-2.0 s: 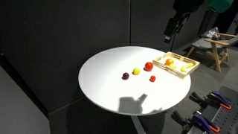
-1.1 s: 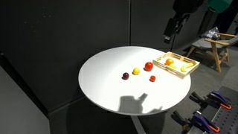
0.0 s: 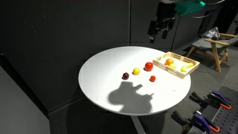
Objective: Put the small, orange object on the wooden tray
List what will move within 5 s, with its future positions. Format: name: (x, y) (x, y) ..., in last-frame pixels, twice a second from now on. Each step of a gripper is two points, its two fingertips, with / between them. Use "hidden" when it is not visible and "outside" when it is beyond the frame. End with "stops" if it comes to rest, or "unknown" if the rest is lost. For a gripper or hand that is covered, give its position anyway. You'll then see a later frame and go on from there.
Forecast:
gripper: (164, 39)/(153, 43) (159, 44)/(148, 48) (158, 48)/(147, 51) (159, 54)/(148, 57) (159, 57)/(149, 60) (159, 57)/(149, 60) (159, 57)/(149, 60) (160, 60)/(150, 63) (161, 66)/(151, 69) (161, 70)/(152, 74) (159, 71)/(150, 75)

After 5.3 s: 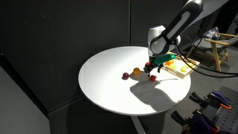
small red-orange fruit: (153, 79) (153, 79) (153, 79) (153, 78) (153, 77) (154, 73) (154, 66) (155, 61) (159, 57) (165, 55) (169, 55)
gripper: (159, 72)/(149, 76) (158, 74)/(149, 77) (158, 74)/(149, 78) (157, 75)/(150, 78) (156, 76)/(151, 78) (156, 71)/(151, 73) (157, 65)/(152, 67) (157, 60)/(152, 61) (162, 57)/(157, 57) (168, 55)/(163, 55) (173, 54)/(168, 54)

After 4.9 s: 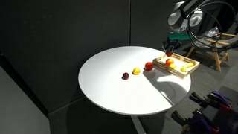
small red-orange fruit: (169, 54) (168, 57) (167, 61) (167, 64) stops
gripper: (172, 54)/(167, 54) (176, 55)/(170, 54) (178, 55)/(171, 55) (179, 55)/(167, 55) (172, 59)/(161, 60) (168, 60)/(158, 63) (166, 61)/(157, 64) (164, 61)/(154, 64) (164, 62)/(154, 65) (166, 60)/(155, 63) (168, 57)/(157, 60)

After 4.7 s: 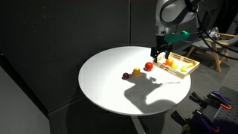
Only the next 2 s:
gripper: (167, 59)/(156, 62) (169, 56)/(158, 60) (171, 53)/(160, 57) stops

